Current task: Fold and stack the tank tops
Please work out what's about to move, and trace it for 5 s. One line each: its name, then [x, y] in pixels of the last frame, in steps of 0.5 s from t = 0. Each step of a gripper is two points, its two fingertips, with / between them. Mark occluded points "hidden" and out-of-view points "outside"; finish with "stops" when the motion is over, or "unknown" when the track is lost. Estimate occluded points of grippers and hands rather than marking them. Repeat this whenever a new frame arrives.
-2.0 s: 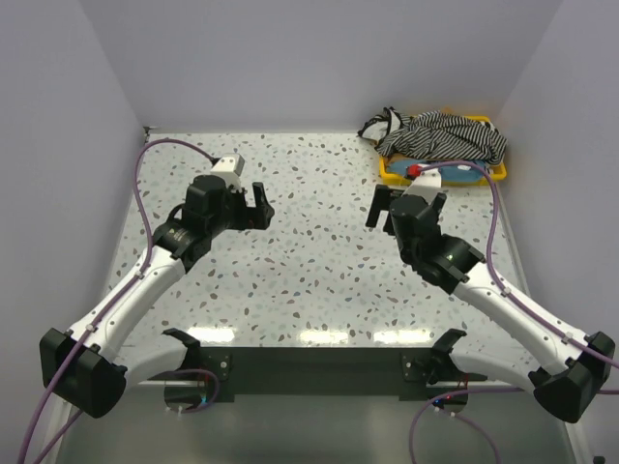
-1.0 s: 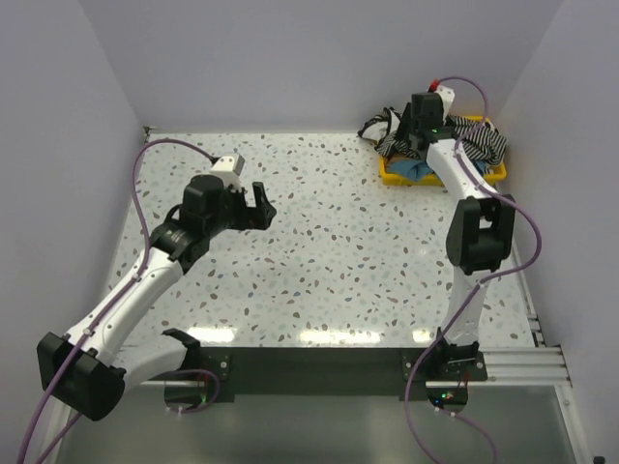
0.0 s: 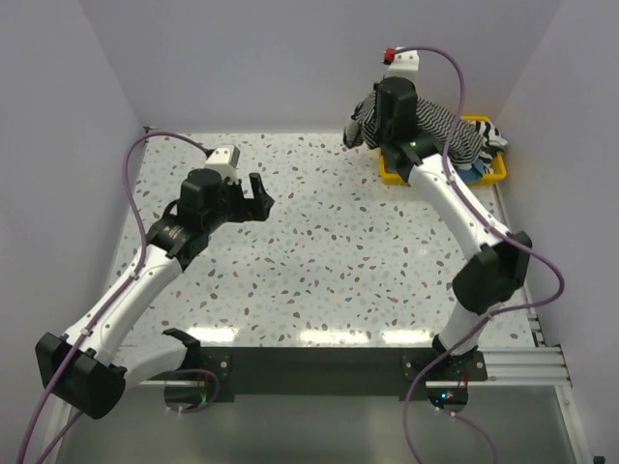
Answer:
black-and-white striped tank top: [418, 128] [381, 176] [355, 231] [333, 276] [333, 276] [333, 276] [334, 275] [335, 274] [330, 267] [289, 221] [290, 215]
robot's left gripper: [239, 199]/[271, 200] [226, 187]/[261, 185] [240, 224]/[268, 220] [248, 257]/[268, 251] [253, 256]/[269, 250] [255, 241]/[259, 239] [262, 173]/[263, 172] [280, 243]/[297, 239] [274, 246]/[282, 244] [259, 157]/[271, 153] [226, 204]/[250, 196]
robot's right gripper: [395, 97]/[395, 97] [364, 92]/[387, 92] [345, 197]/[369, 194] [307, 292]/[318, 286] [309, 300]/[317, 296] [318, 297]/[318, 297] [359, 248]/[359, 248] [394, 267]/[394, 267] [389, 262]/[389, 262] [364, 263]/[364, 263] [366, 274]/[376, 275]

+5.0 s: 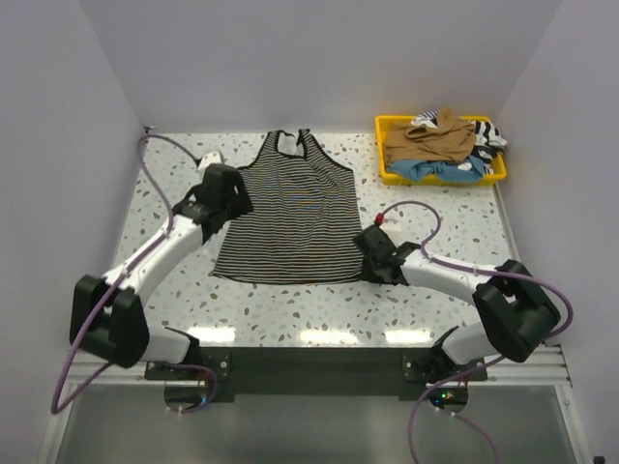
black-and-white striped tank top: [290, 215] [290, 215] [293, 215] [297, 215] [297, 215] [297, 212] [295, 199] [290, 186] [280, 167] [277, 128] [295, 171]
robot's left gripper: [222, 210]/[246, 202] [201, 258]/[218, 249] [212, 270]/[223, 265] [214, 269]/[224, 265] [215, 275]/[229, 269] [224, 269]/[224, 269] [222, 225]/[223, 224] [171, 131]/[172, 131] [212, 83]/[212, 83] [177, 19]/[178, 19] [228, 244]/[229, 243]
robot's right gripper: [366, 275]/[378, 276] [365, 271]/[377, 273] [372, 273]/[373, 273] [374, 271]/[387, 273] [372, 277]/[383, 279] [371, 275]/[378, 276] [377, 235]/[377, 235] [419, 153]/[419, 153] [346, 86]/[346, 86] [365, 54]/[365, 54] [376, 254]/[376, 254]

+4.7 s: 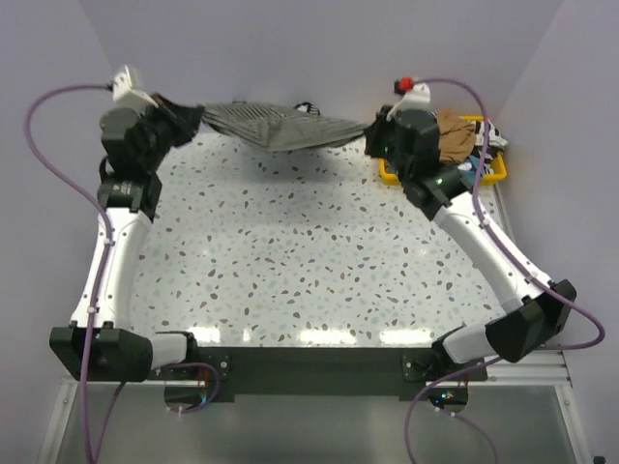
black-and-white striped tank top: [282, 127] [307, 210] [316, 231] [319, 236] [320, 238] [320, 238] [320, 238] [323, 239] [328, 240] stops
robot's left gripper: [201, 109]/[202, 109] [234, 277]/[235, 276] [237, 282]/[237, 281] [233, 292]/[246, 283] [212, 218]/[229, 208] [167, 119]/[187, 106] [180, 127]/[198, 115] [190, 150]/[207, 139] [231, 205]/[244, 198] [247, 223]/[257, 218] [254, 213]/[257, 212]
robot's right gripper: [366, 131]/[366, 131] [385, 279]/[385, 279] [391, 287]/[391, 287] [392, 312]/[406, 316] [293, 284]/[305, 281] [234, 294]/[242, 291] [228, 296]/[235, 293] [235, 302]/[237, 302] [271, 320]/[271, 320] stops

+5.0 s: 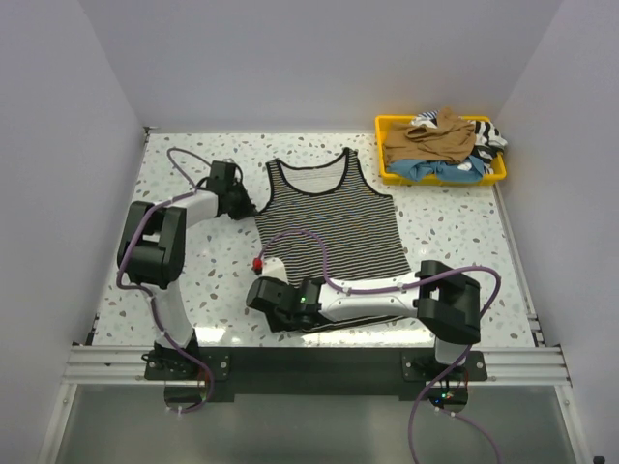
black-and-white striped tank top: [331, 242] [313, 247] [309, 248] [319, 251] [323, 252] [325, 254] [328, 255] [328, 255] [321, 255] [309, 250] [306, 247]
robot's left gripper: [255, 213]/[257, 212] [241, 205]/[241, 205] [243, 195]/[243, 195] [277, 196]/[277, 196] [292, 202]/[292, 202] [301, 203]/[301, 203] [302, 208]/[308, 207] [284, 192]/[294, 190] [280, 209]/[283, 208] [260, 187]/[271, 184] [285, 181]/[300, 179]
robot's right gripper: [272, 322]/[272, 322] [238, 317]/[238, 317] [244, 319]/[244, 319] [281, 322]/[281, 322] [298, 324]/[298, 324] [307, 328]/[307, 328] [311, 330]/[313, 330] [302, 321]/[312, 319] [277, 328]/[283, 325] [247, 308]/[260, 302] [327, 204]/[340, 205]

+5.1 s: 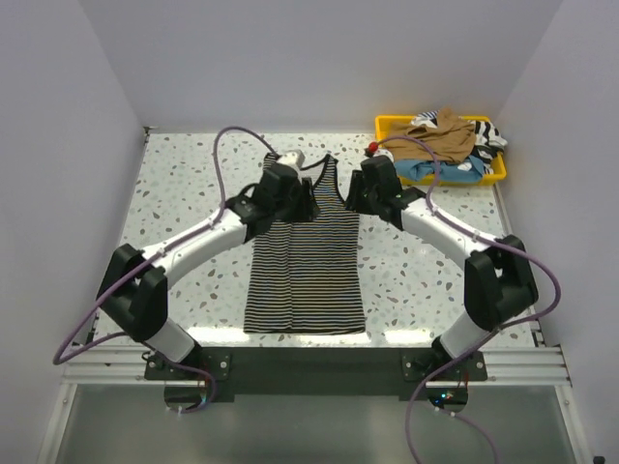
robot's left gripper: [304, 210]/[318, 210] [340, 290]/[351, 295] [354, 321]/[367, 330] [362, 322]/[369, 327] [359, 331]/[359, 331] [335, 328]/[335, 328] [322, 321]/[322, 321] [293, 327]/[293, 327] [287, 331]/[287, 331] [288, 320]/[301, 320] [271, 262]/[281, 260]
robot's right gripper: [346, 203]/[357, 205] [354, 212]/[362, 212] [358, 213]/[358, 213] [358, 212]/[358, 212] [366, 216]/[366, 216] [368, 210]/[368, 210] [342, 195]/[342, 195] [317, 204]/[317, 204] [309, 206]/[309, 206] [303, 203]/[317, 203] [329, 225]/[337, 225]

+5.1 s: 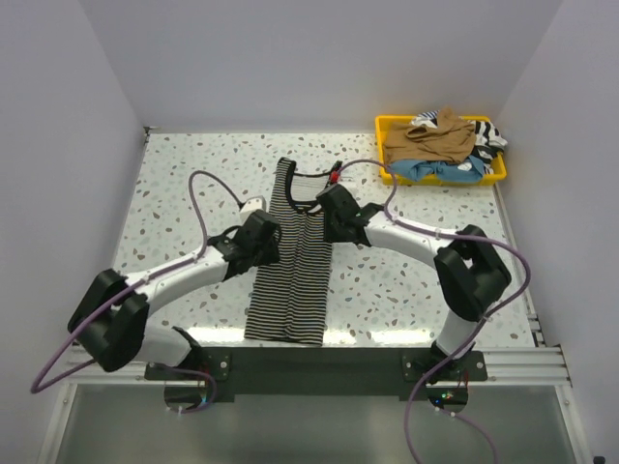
black-and-white striped tank top: [294, 251] [298, 243] [299, 233] [299, 223] [299, 217] [299, 217] [299, 217] [299, 217] [302, 223] [301, 245] [302, 228]
robot's left gripper: [268, 254]/[278, 252] [276, 225]/[285, 223] [282, 191]/[290, 188] [260, 188]/[276, 181] [229, 275]/[249, 265] [240, 284]/[256, 277] [250, 285]/[262, 280] [253, 285]/[261, 282] [266, 294]/[266, 294] [268, 328]/[268, 328] [270, 275]/[270, 275]
robot's right gripper: [328, 234]/[337, 234] [327, 215]/[335, 215] [325, 187]/[338, 187] [333, 184]/[356, 184] [329, 286]/[351, 285] [325, 291]/[345, 294] [318, 292]/[337, 295] [311, 294]/[326, 296] [326, 299]/[327, 299] [334, 325]/[335, 325] [333, 283]/[333, 283]

